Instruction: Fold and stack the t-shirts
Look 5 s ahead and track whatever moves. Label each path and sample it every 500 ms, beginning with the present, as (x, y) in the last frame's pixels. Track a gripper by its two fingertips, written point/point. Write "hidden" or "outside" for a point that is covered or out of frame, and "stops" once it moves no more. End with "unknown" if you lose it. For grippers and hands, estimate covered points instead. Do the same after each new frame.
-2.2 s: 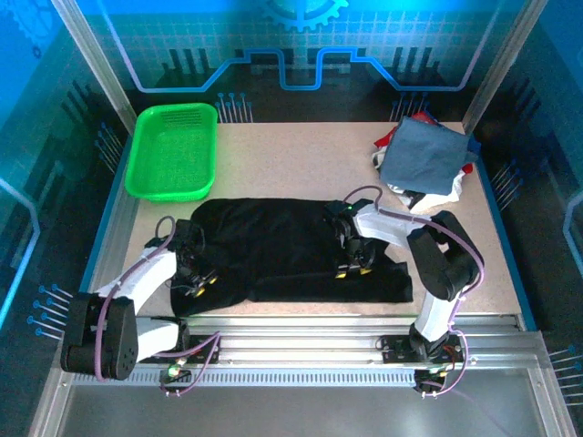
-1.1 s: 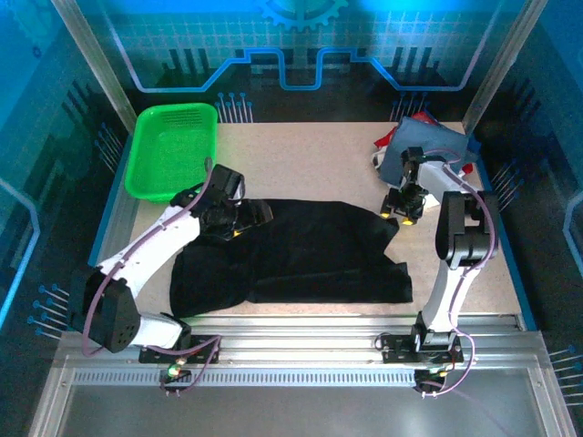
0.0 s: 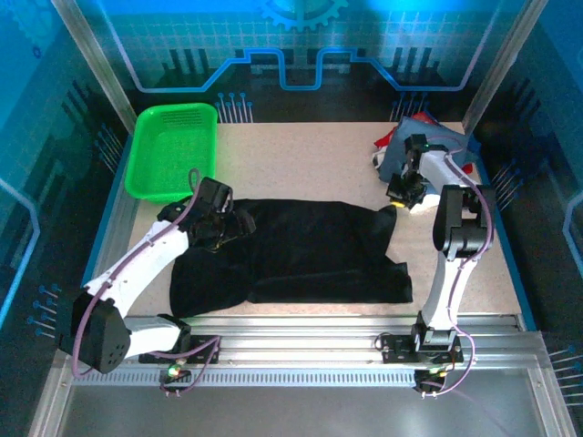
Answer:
black t-shirt: (286, 253) (291, 251) (297, 249) (303, 247) stops
green plastic basket: (173, 152) (173, 152) (172, 151) (171, 150) (166, 150) (160, 151) stops
robot's left gripper: (225, 238)/(248, 228) (214, 253)/(237, 241) (195, 230)/(221, 217) (192, 202)/(216, 192) (188, 194)/(212, 186) (221, 187)/(245, 181) (186, 191)/(210, 185) (183, 166)/(211, 156) (227, 198)/(247, 194) (224, 195)/(243, 193) (233, 200)/(233, 200)
robot's right gripper: (395, 204)/(396, 204) (399, 171)/(400, 171) (404, 171)/(405, 171) (426, 174)/(427, 174) (432, 173)/(432, 173) (431, 173)/(432, 173) (429, 171)/(430, 171) stops

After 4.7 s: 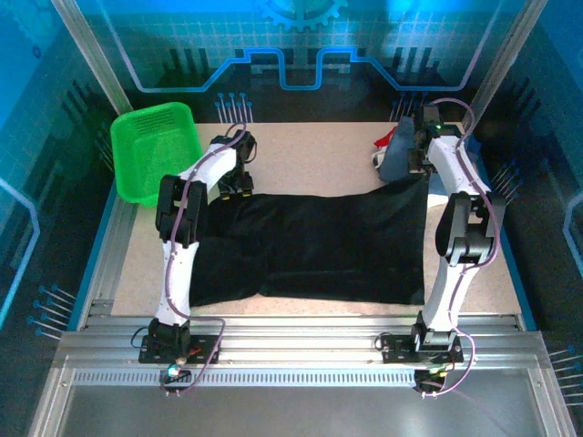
black t-shirt: (305, 247) (305, 244) (306, 254) (305, 260) (304, 266) stops
robot's left gripper: (229, 198)/(241, 196) (230, 198)/(231, 198) (234, 237)/(234, 237) (224, 245)/(247, 236) (247, 230)/(267, 227) (243, 252)/(261, 251) (248, 256)/(262, 255) (256, 254)/(257, 254) (252, 241)/(253, 241) (249, 239)/(255, 239) (246, 249)/(255, 248)
robot's right gripper: (427, 169)/(428, 169) (426, 171)/(427, 171) (427, 195)/(428, 195) (425, 213)/(426, 214) (424, 214)/(424, 214) (424, 214)/(425, 214) (424, 214)/(424, 214) (424, 214)/(424, 214) (424, 207)/(425, 207) stops

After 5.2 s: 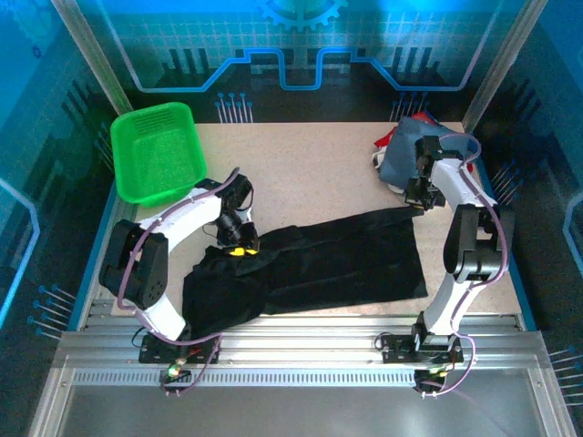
black t-shirt: (303, 269) (303, 269) (303, 269) (303, 269) (303, 269) (303, 266) (303, 261) (304, 255) stops
robot's left gripper: (244, 253)/(253, 252) (245, 252)/(256, 251) (245, 254)/(255, 254) (246, 251)/(251, 251) (249, 249)/(249, 249) (245, 229)/(245, 229) (237, 187)/(237, 187) (227, 174)/(227, 174) (221, 229)/(230, 228) (260, 202)/(281, 203) (261, 212)/(277, 216)
robot's right gripper: (423, 206)/(423, 206) (423, 206)/(423, 206) (423, 206)/(423, 206) (423, 206)/(423, 206) (423, 205)/(423, 205) (423, 200)/(423, 200) (421, 177)/(421, 177) (419, 168)/(420, 168) (416, 194)/(417, 194) stops

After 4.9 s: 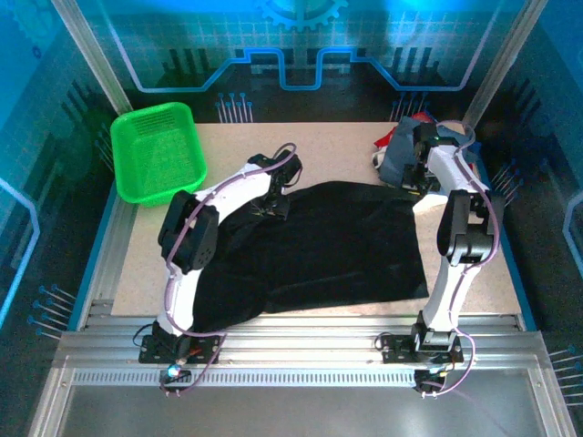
black t-shirt: (304, 252) (304, 252) (304, 252) (304, 252) (304, 245) (304, 234) (304, 233) (305, 248) (305, 259) stops
robot's left gripper: (261, 213)/(277, 217) (263, 213)/(273, 216) (269, 212)/(269, 212) (269, 202)/(270, 202) (230, 158)/(230, 158) (224, 131)/(224, 131) (229, 155)/(229, 156) (215, 223)/(216, 223) (209, 258)/(209, 258) (200, 268)/(201, 268) (195, 258)/(217, 248)
robot's right gripper: (416, 192)/(417, 192) (416, 191)/(416, 191) (415, 191)/(416, 191) (415, 191)/(416, 191) (415, 160)/(415, 160) (410, 146)/(410, 146) (410, 161)/(410, 161) (427, 187)/(428, 187) (425, 215)/(425, 216) (422, 225)/(423, 225) (411, 216)/(429, 223)

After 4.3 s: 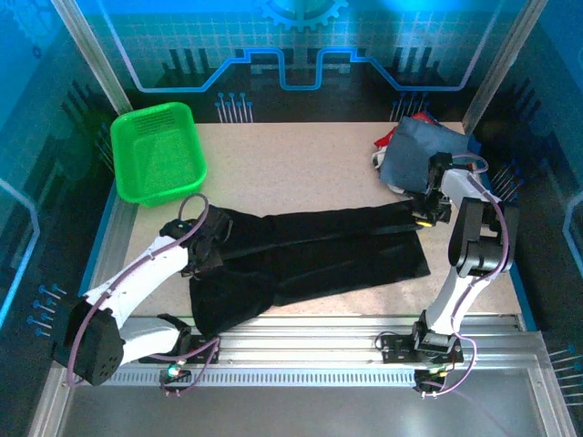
black t-shirt: (305, 262) (305, 262) (305, 262) (305, 262) (305, 262) (305, 262) (306, 258) (312, 229) (309, 219) (297, 228) (288, 225)
robot's left gripper: (200, 264)/(201, 264) (196, 273)/(212, 267) (223, 248)/(245, 242) (236, 249)/(251, 247) (248, 255)/(252, 255) (247, 254)/(270, 255) (230, 260)/(245, 257) (247, 202)/(260, 200) (264, 173)/(277, 170) (278, 161)/(292, 154) (271, 141)/(291, 127)
robot's right gripper: (423, 223)/(424, 223) (416, 221)/(428, 226) (367, 204)/(391, 208) (344, 212)/(366, 214) (349, 211)/(371, 212) (354, 211)/(376, 213) (358, 218)/(377, 221) (370, 231)/(388, 233) (353, 258)/(372, 260) (314, 277)/(334, 281) (288, 250)/(311, 257)

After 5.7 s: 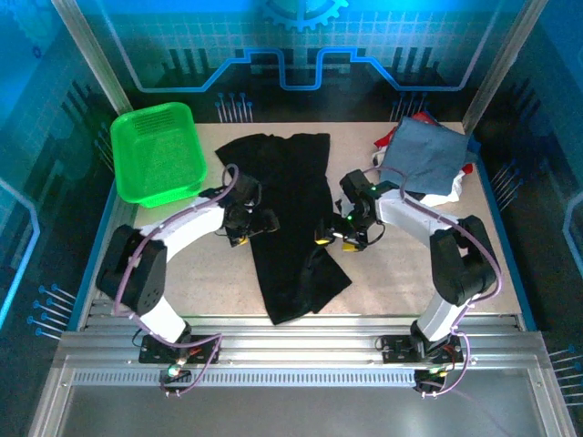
black t-shirt: (287, 224) (287, 224) (288, 216) (288, 216) (288, 216) (287, 217) (285, 218) (284, 220) (282, 201) (281, 193) (281, 191)
robot's left gripper: (247, 239)/(272, 229) (250, 239)/(274, 231) (260, 210)/(284, 202) (241, 203)/(269, 192) (242, 288)/(267, 280) (257, 297)/(275, 290) (278, 293)/(281, 292) (270, 301)/(271, 301) (257, 253)/(257, 253) (252, 203)/(252, 203) (248, 182)/(263, 170)
robot's right gripper: (320, 242)/(342, 248) (328, 264)/(348, 271) (330, 275)/(350, 282) (333, 280)/(353, 287) (328, 284)/(346, 290) (326, 286)/(342, 292) (334, 293)/(335, 294) (343, 291)/(343, 291) (322, 237)/(323, 237) (316, 194)/(316, 194) (313, 162)/(326, 172)

